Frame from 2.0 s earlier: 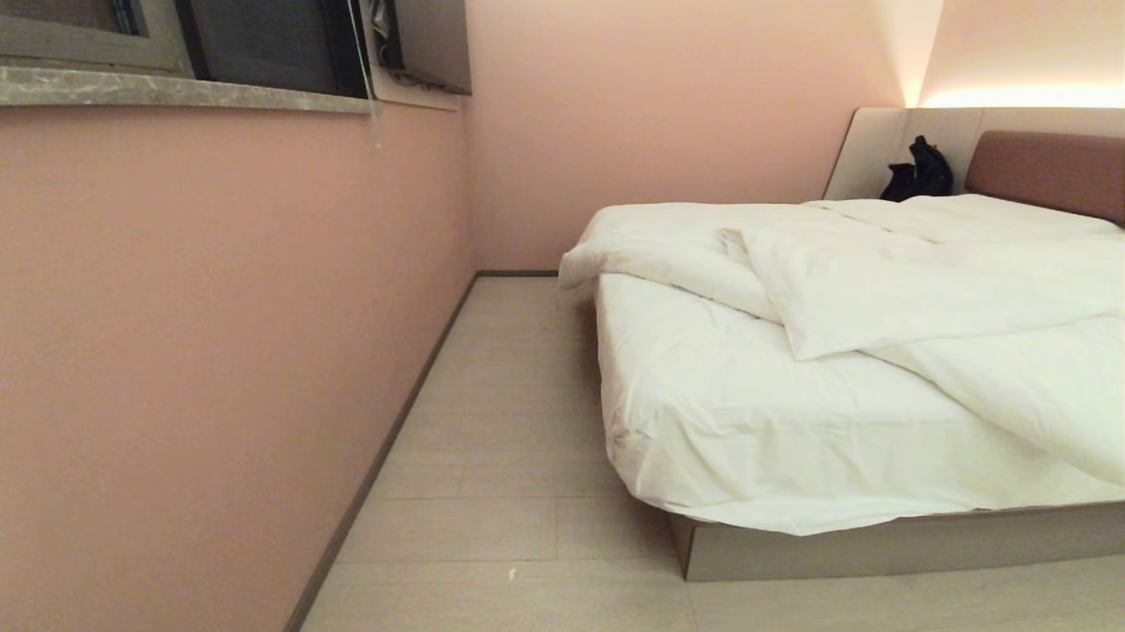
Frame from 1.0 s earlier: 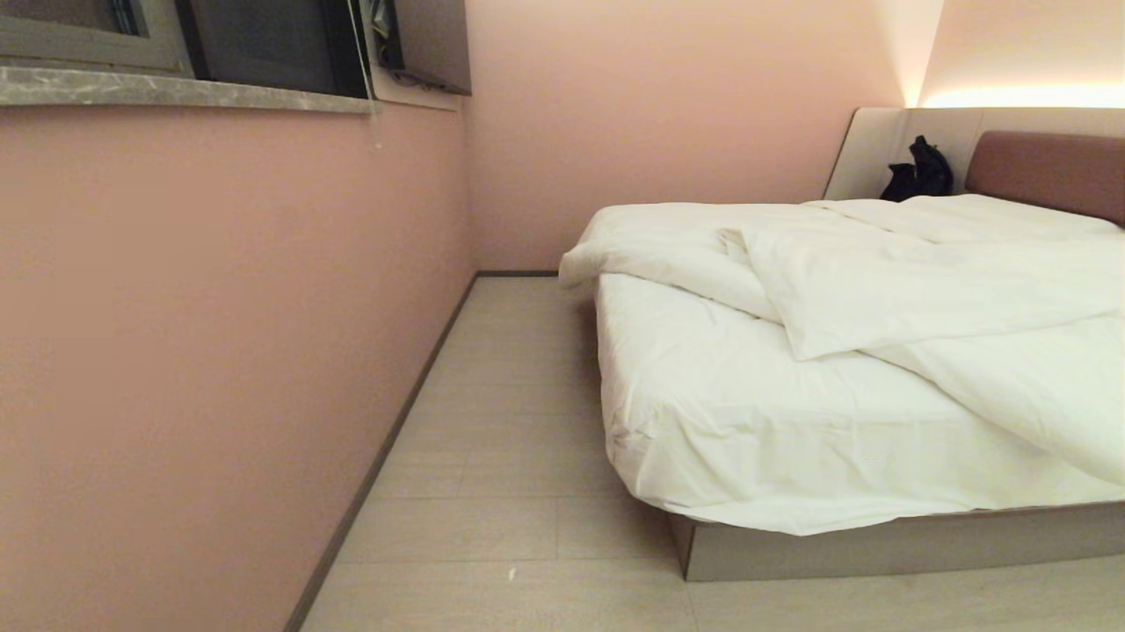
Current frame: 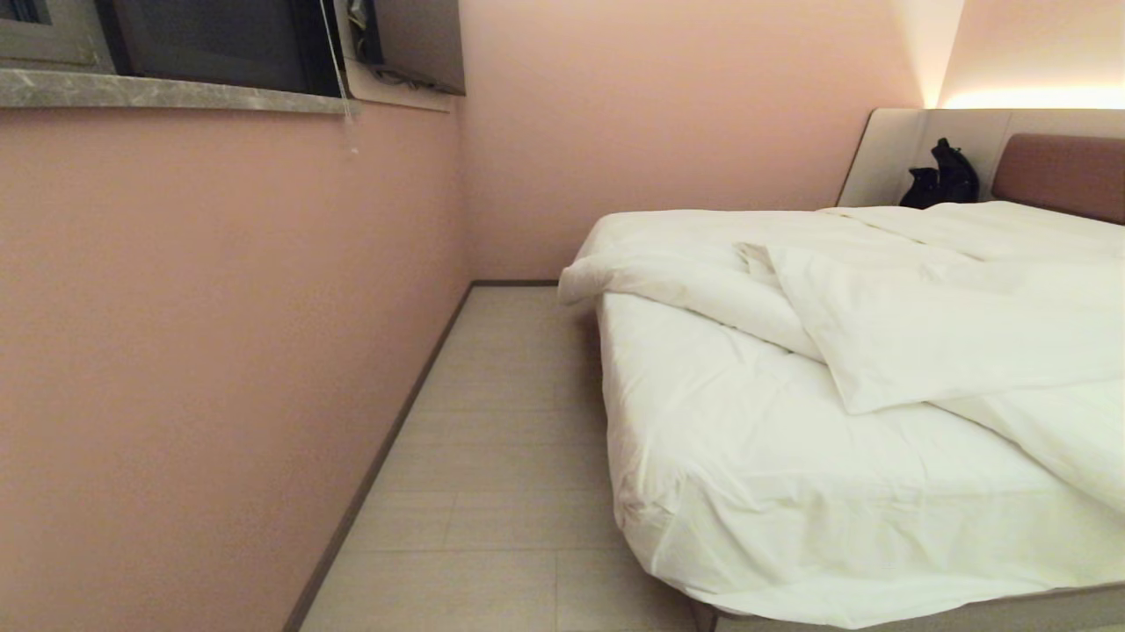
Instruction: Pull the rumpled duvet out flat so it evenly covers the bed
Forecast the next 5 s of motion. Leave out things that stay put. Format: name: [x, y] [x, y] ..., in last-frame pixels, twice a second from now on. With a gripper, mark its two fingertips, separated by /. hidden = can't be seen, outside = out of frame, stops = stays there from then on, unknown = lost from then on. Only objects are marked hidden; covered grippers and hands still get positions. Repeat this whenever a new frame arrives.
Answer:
white duvet: [926, 346] [931, 354] [932, 355] [932, 355] [930, 355] [912, 361] [892, 370] [869, 378] [844, 384] [801, 386] [755, 386]

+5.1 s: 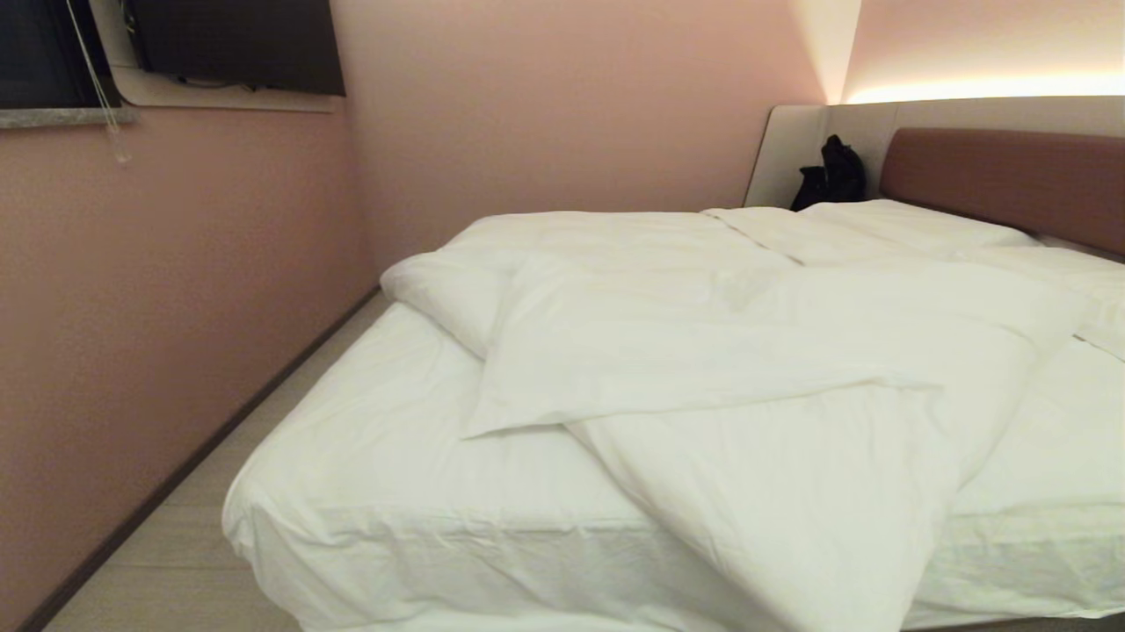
robot's left gripper: outside outside outside outside outside outside outside outside outside [12, 358]/[12, 355] [136, 304]/[137, 301]

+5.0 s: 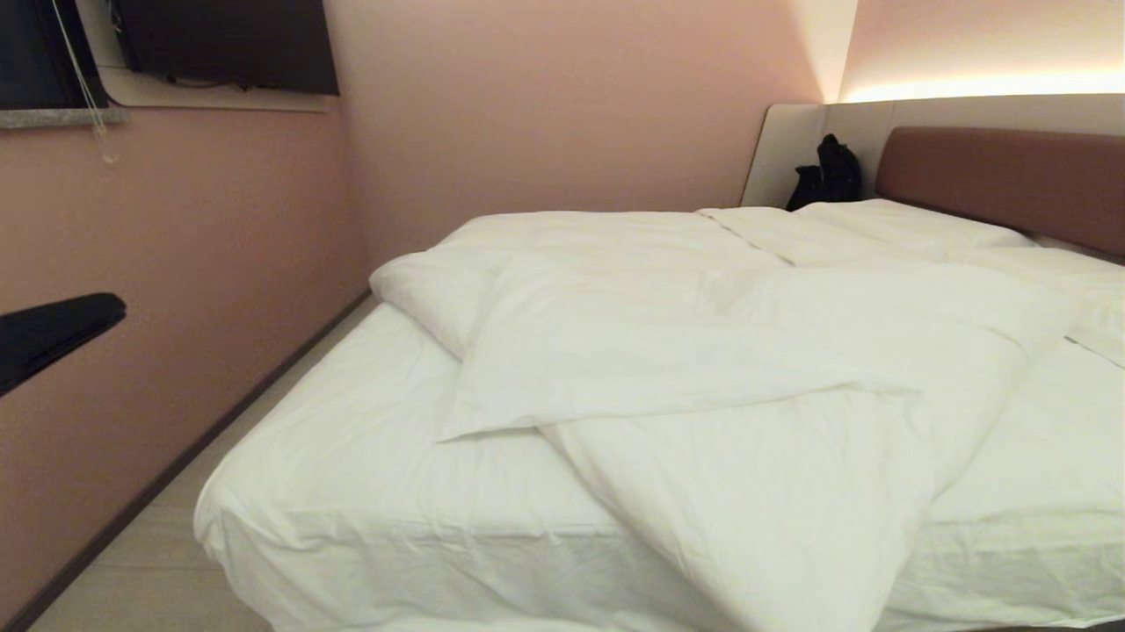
robot's left gripper: [136, 304]/[137, 301] [264, 289]/[265, 286] [347, 280]/[348, 278] [400, 265]/[401, 263] [431, 277]/[433, 275] [456, 318]/[457, 317] [476, 348]/[477, 347] [482, 367]/[483, 365] [479, 376]/[487, 369] [456, 395]/[488, 366] [446, 424]/[488, 379]

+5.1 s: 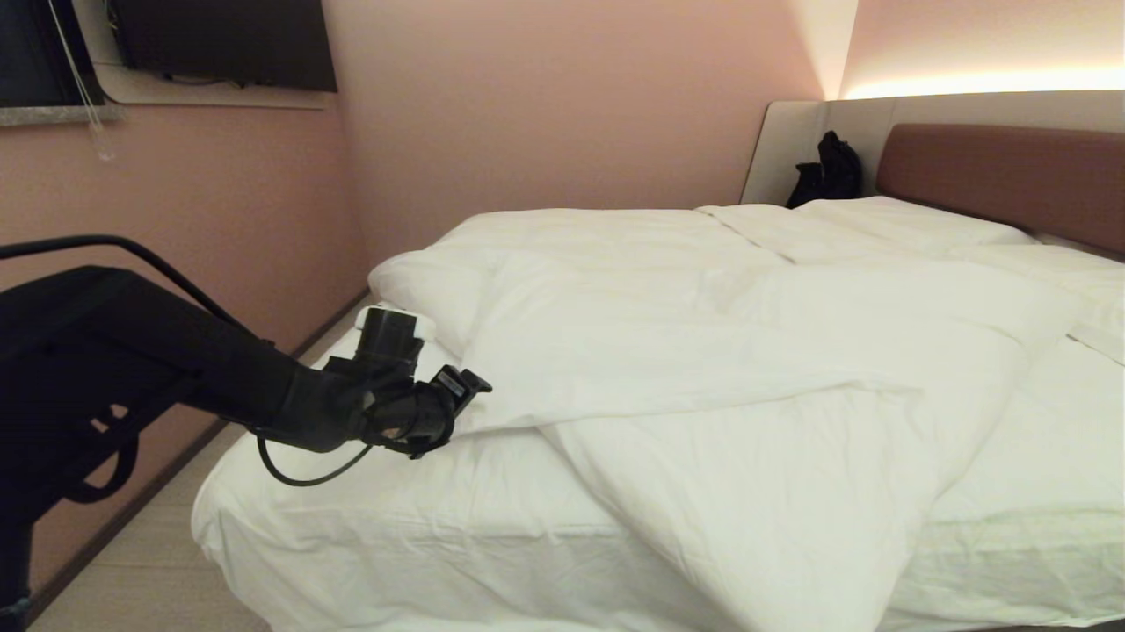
robot's left gripper: [448, 433]/[490, 384] [467, 440]/[505, 380] [466, 439]/[511, 383] [405, 362]/[468, 342] [415, 335]/[468, 341] [424, 345]/[471, 371] [455, 357]/[495, 389] [468, 366]/[507, 397] [476, 374]/[514, 405] [479, 384]/[517, 414] [486, 389]/[510, 409]

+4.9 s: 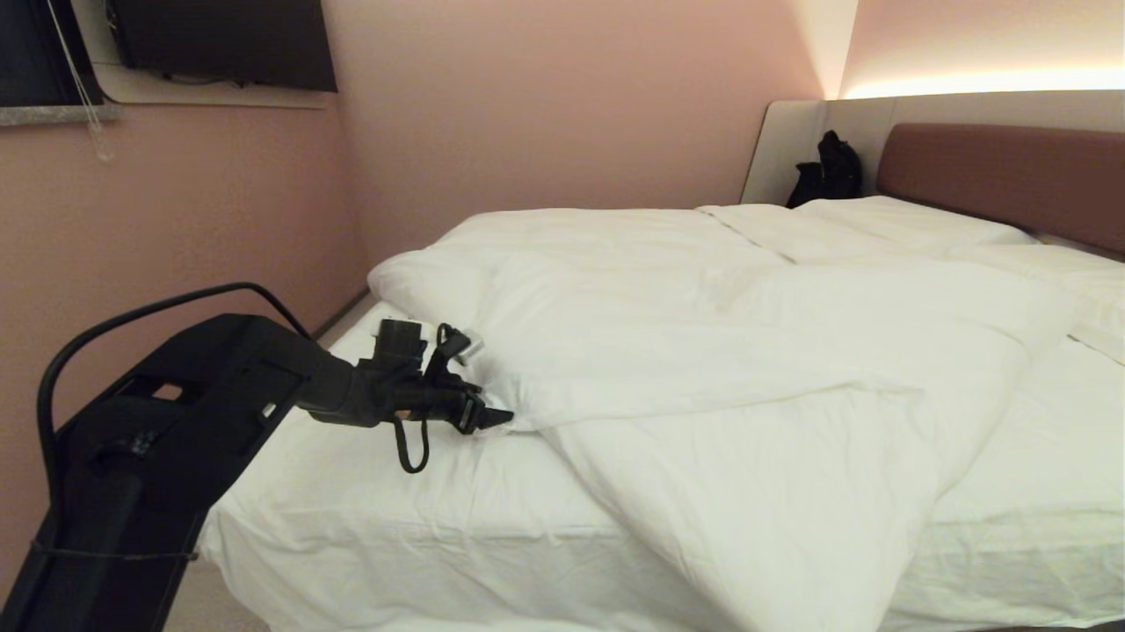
robot's left gripper: [482, 387]/[514, 413] [498, 397]/[499, 399] [500, 396]/[501, 396] [488, 380]/[489, 381] [461, 369]/[462, 370] [425, 359]/[426, 360] [440, 338]/[443, 340] [472, 339]/[495, 358] [492, 362]/[521, 389] [503, 385]/[534, 416] [503, 396]/[534, 428]

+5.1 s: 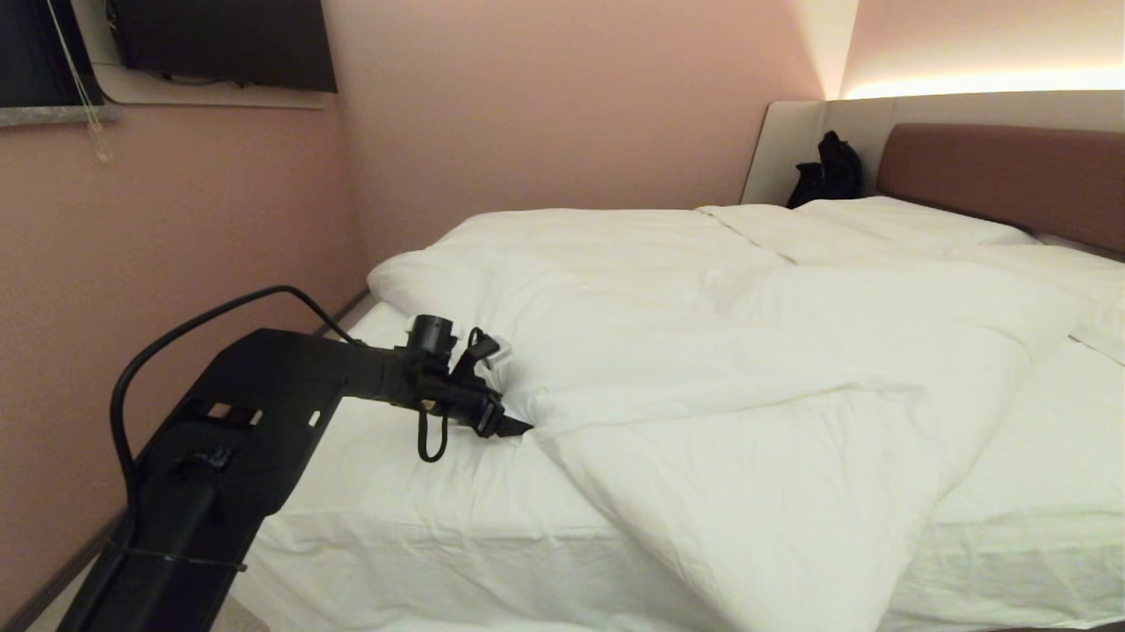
white duvet: [729, 386] [729, 386] [729, 386] [729, 386] [729, 386] [727, 386] [722, 386] [715, 387] [701, 390] [686, 393] [672, 396]
robot's left gripper: [503, 397]/[534, 428] [504, 402]/[532, 429] [516, 413]/[520, 417] [517, 405]/[518, 406] [505, 384]/[506, 384] [467, 365]/[468, 366] [424, 345]/[425, 346] [365, 336]/[366, 337] [309, 333]/[310, 333] [258, 340]/[259, 341] [210, 342]/[211, 343]

